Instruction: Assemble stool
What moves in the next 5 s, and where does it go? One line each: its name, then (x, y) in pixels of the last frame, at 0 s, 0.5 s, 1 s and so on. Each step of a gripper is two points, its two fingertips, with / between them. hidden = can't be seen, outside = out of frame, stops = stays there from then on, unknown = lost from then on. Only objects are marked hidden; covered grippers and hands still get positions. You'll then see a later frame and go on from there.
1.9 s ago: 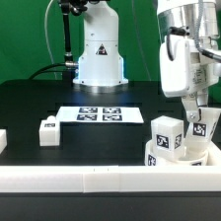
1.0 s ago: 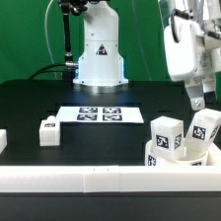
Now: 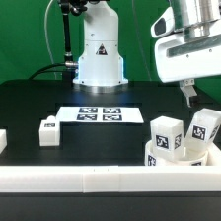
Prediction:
white stool leg: (203, 133) (203, 133) (203, 133) (203, 133) (203, 133) (203, 133) (201, 133) (200, 134) (199, 134) (197, 134) (196, 134)
white stool leg: (167, 139) (167, 139) (167, 139) (167, 139) (167, 139) (167, 139) (166, 139) (164, 139) stops
gripper: (199, 107)/outside (191, 108)/outside (186, 112)/outside (188, 114)/(219, 110) (187, 116)/(214, 110) (191, 120)/(218, 112) (190, 120)/(207, 115) (189, 119)/(204, 116) (186, 119)/(207, 118) (190, 117)/(212, 120) (194, 116)/(213, 121)

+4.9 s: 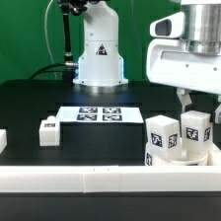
white stool leg: (196, 134) (196, 133) (195, 133) (193, 133) (191, 133) stops
gripper: (193, 116)/(213, 121) (197, 116)/(212, 121) (204, 118)/(207, 123) (208, 118)/(205, 124) (213, 110)/(210, 120) (208, 109)/(216, 117) (209, 102)/outside (200, 104)/outside (198, 104)/outside (195, 107)/outside (190, 109)/(219, 103)

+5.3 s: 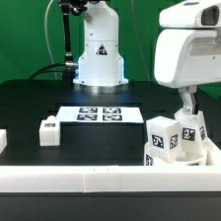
white stool leg: (191, 133) (191, 133) (191, 133) (192, 133) (192, 132) (193, 132) (195, 131) (197, 131) (199, 132) (201, 133) (202, 134)
white stool leg: (164, 139) (164, 139) (164, 139) (164, 139) (161, 137) (160, 135) (159, 134) (159, 134) (157, 134) stops
gripper: (195, 114)/outside (191, 121)/(217, 116) (188, 123)/(213, 118) (187, 125)/(213, 119) (195, 123)/(208, 120) (192, 123)/(209, 121) (186, 122)/(208, 123) (187, 121)/(209, 124) (188, 121)/(203, 124) (191, 121)/(197, 125) (195, 121)/(195, 126)

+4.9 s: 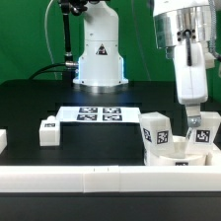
gripper: (194, 121)/(195, 126) (198, 122)/(190, 126) (200, 122)/(190, 126) (180, 97)/(164, 100) (171, 93)/(154, 96) (144, 94)/(133, 94) (93, 97)/(84, 95) (93, 102)/(92, 102) (83, 104)/(92, 104) (71, 106)/(99, 105) (64, 109)/(101, 108)

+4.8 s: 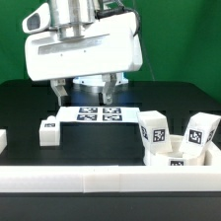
gripper: (68, 107)/(101, 105) (52, 117)/(92, 119) (34, 119)/(74, 120) (17, 121)/(56, 123) (28, 128)/(67, 125) (33, 128)/(71, 128) (31, 128)/(68, 128) (32, 127)/(67, 128) (37, 130)/(70, 131) (41, 133)/(60, 133) (59, 111)/(78, 114)

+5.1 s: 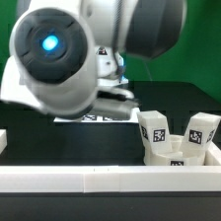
white stool leg: (154, 133) (154, 134) (154, 136) stops
white stool leg: hidden hidden hidden (107, 104) (129, 109) (162, 100) (167, 101) (176, 104) (176, 112) (172, 110) (170, 109)
gripper: (66, 106)/(85, 109) (71, 106)/(89, 109) (88, 88)/(108, 92) (99, 93)/(119, 96) (120, 94)/(141, 95) (152, 85)/(173, 85) (159, 85)/(180, 84) (164, 91)/(185, 90) (166, 96)/(186, 95) (163, 94)/(183, 94) (157, 97)/(177, 97)

